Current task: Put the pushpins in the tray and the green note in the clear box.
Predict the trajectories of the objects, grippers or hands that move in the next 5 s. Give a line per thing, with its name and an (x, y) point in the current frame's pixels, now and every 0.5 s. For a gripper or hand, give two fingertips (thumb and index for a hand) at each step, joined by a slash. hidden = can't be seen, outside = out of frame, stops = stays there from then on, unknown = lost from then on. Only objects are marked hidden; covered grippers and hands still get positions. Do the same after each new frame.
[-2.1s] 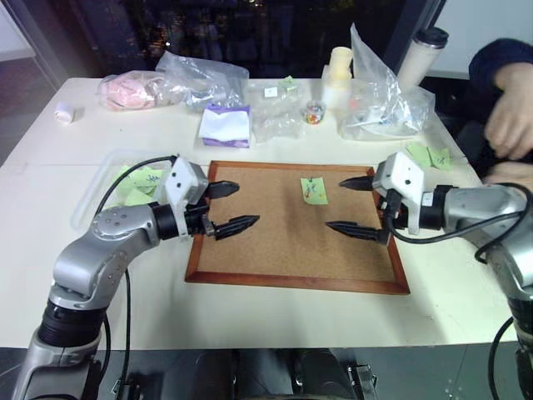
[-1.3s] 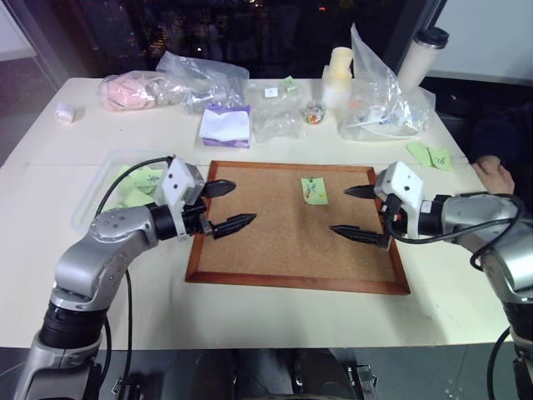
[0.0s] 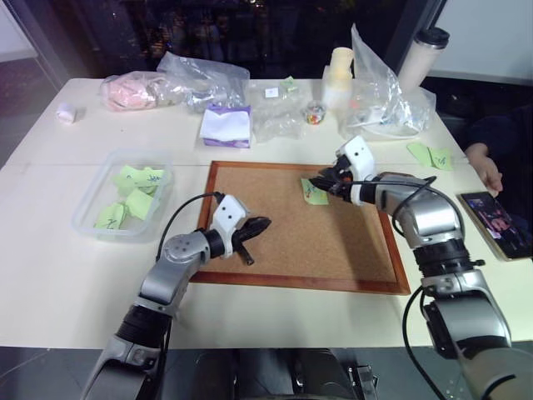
blue pushpin: (311, 179) hidden hidden hidden hidden hidden hidden hidden (411, 187) hidden hidden
right gripper: (309, 180)/(318, 172) (307, 173)/(315, 166) (308, 163)/(313, 159) (308, 154)/(311, 152) (350, 167)/(352, 165) (386, 183)/(388, 180) (365, 182)/(371, 174) (319, 187)/(333, 177) (314, 196)/(325, 189) (331, 182)/(338, 178) (348, 169)/(351, 166)
hand on the left: (501, 187)/(496, 196) (507, 185)/(498, 194) (514, 183)/(501, 193) (521, 181)/(505, 191) (521, 181)/(504, 191) (521, 181)/(503, 192) (521, 182)/(504, 192) (520, 180)/(504, 190) (512, 169)/(492, 184) (513, 172)/(494, 185) (514, 175)/(495, 185)
hand on the right: outside outside outside outside outside outside outside (502, 186)/(494, 196) (498, 182)/(503, 205) (500, 182)/(497, 198) (502, 182)/(490, 191)

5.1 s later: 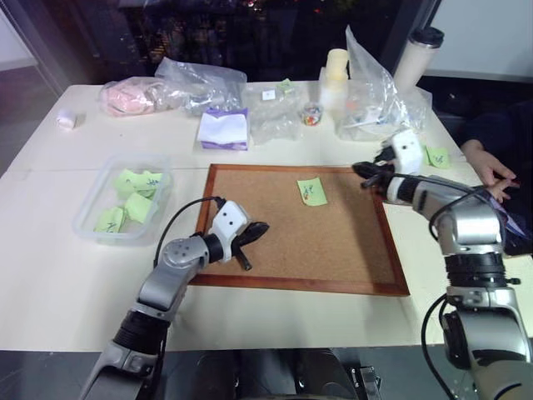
left gripper: (269, 226)/(266, 223) (269, 226)/(266, 223) (268, 226)/(266, 223) (266, 227)/(263, 225) (265, 227)/(263, 225) (267, 227)/(264, 225) (268, 227)/(266, 224) (269, 227)/(266, 224) (271, 223)/(267, 221) (285, 197)/(272, 195) (305, 184)/(295, 184)
right gripper: (351, 167)/(354, 164) (373, 168)/(375, 166) (375, 173)/(378, 170) (332, 179)/(346, 167) (291, 198)/(312, 179) (294, 198)/(308, 185) (298, 198)/(305, 192) (301, 192)/(304, 189) (302, 193)/(305, 190) (296, 205)/(299, 202) (291, 209)/(295, 206)
hand on the right: (502, 182)/(489, 190) (499, 183)/(490, 191) (495, 185)/(488, 192) (493, 184)/(489, 195) (493, 184)/(493, 199) (495, 186)/(496, 200) (496, 187)/(498, 202) (497, 188)/(500, 203) (502, 188)/(503, 204) (505, 188)/(502, 203) (502, 187)/(499, 200)

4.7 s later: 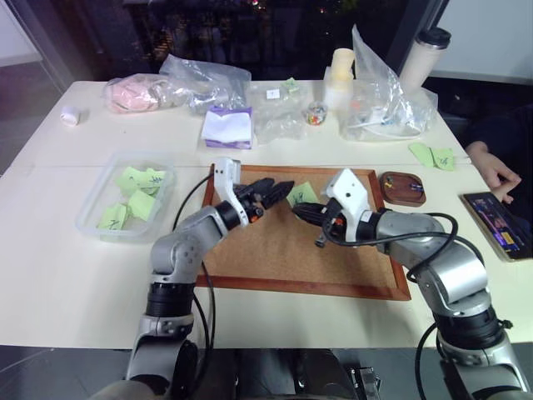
green paper note: (304, 198) (304, 199) (301, 204) (290, 214) (273, 226) (256, 217) (254, 216) (240, 205) (127, 172) (105, 189) (93, 201)
left gripper: (295, 182)/(274, 179) (306, 186)/(300, 186) (298, 193)/(295, 192) (289, 202)/(286, 200) (276, 212)/(273, 210) (259, 203)/(256, 201) (257, 202)/(254, 200) (242, 191)/(239, 189) (122, 160)/(119, 157) (174, 175)/(157, 162) (224, 200)/(201, 178)
right gripper: (291, 209)/(295, 206) (292, 209)/(295, 206) (300, 205)/(303, 201) (337, 186)/(340, 183) (374, 172)/(376, 169) (386, 180)/(388, 177) (376, 185)/(395, 176) (354, 175)/(381, 161) (306, 192)/(327, 167) (320, 197)/(341, 173) (331, 206)/(354, 181)
hand on the left: (520, 180)/(501, 188) (517, 179)/(498, 187) (519, 180)/(500, 188) (516, 182)/(500, 189) (502, 191)/(493, 190) (499, 196)/(492, 192) (496, 194)/(491, 190) (495, 193)/(489, 188) (496, 195)/(491, 191) (495, 194)/(489, 190) (489, 185)/(486, 188)
hand on the right: (505, 188)/(501, 202) (501, 187)/(498, 200) (502, 188)/(500, 201) outside (505, 187)/(491, 193) outside (518, 223)/(523, 227) outside outside outside (498, 194)/(496, 202)

